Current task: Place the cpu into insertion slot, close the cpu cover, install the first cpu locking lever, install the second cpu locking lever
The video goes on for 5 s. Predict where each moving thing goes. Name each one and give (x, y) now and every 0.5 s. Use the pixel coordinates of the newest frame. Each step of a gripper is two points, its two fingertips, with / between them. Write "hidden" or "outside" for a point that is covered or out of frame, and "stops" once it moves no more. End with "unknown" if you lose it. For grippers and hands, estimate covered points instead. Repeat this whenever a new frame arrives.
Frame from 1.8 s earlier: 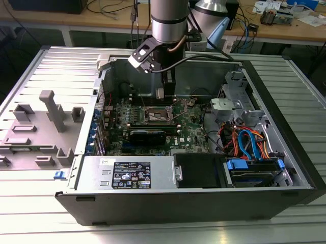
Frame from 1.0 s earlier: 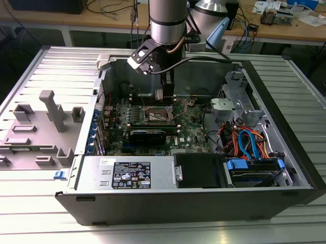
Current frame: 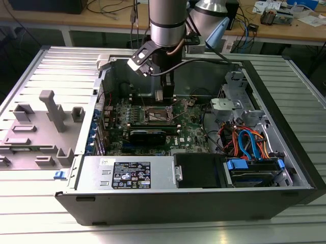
silver CPU: (163, 96) (162, 98) (161, 100) (159, 103) (159, 104) (159, 105) (158, 107) (158, 108) (158, 110) stops
gripper: (167, 102)/(165, 92) (166, 105)/(165, 94) (164, 107)/(163, 97) (163, 109)/(162, 99) (162, 110)/(161, 100) (161, 112)/(160, 102) (161, 114)/(160, 103) (161, 116)/(160, 105) (160, 117)/(160, 107) stops

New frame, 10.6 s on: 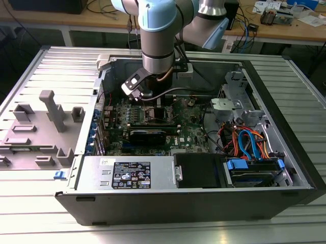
gripper: (159, 121)/(159, 110) (159, 121)/(159, 110) (159, 121)/(159, 111) (159, 121)/(159, 111) (159, 121)/(159, 111) (159, 122)/(159, 110) (159, 122)/(159, 110) (159, 120)/(159, 108) (159, 118)/(159, 108) (159, 114)/(159, 110) (159, 112)/(159, 112)

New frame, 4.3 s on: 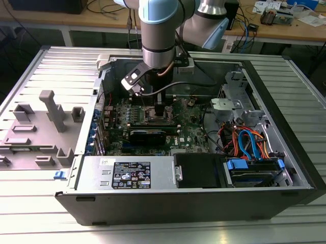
gripper: (159, 116)/(159, 109) (159, 112)/(159, 112) (159, 112)/(159, 112) (159, 112)/(159, 112) (159, 111)/(159, 111) stops

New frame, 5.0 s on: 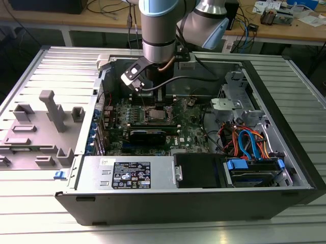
gripper: (159, 109)/(159, 109) (159, 109)/(159, 109) (160, 108)/(160, 108) (160, 107)/(160, 106) (160, 105)/(160, 105) (160, 104)/(160, 104) (160, 103)/(160, 102) (161, 103)/(161, 102) (161, 103)/(161, 102) (165, 103)/(165, 102) (166, 103)/(166, 103)

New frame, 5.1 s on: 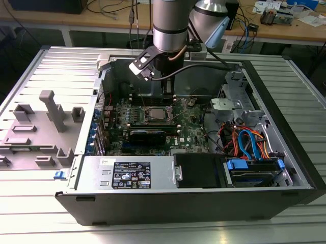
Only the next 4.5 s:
gripper: (166, 103)/(166, 103) (166, 102)/(166, 102) (166, 102)/(166, 102) (166, 101)/(166, 101) (166, 101)/(166, 101) (166, 101)/(166, 101) (166, 101)/(166, 101) (166, 100)/(166, 99) (167, 98)/(167, 98) (171, 98)/(171, 98)

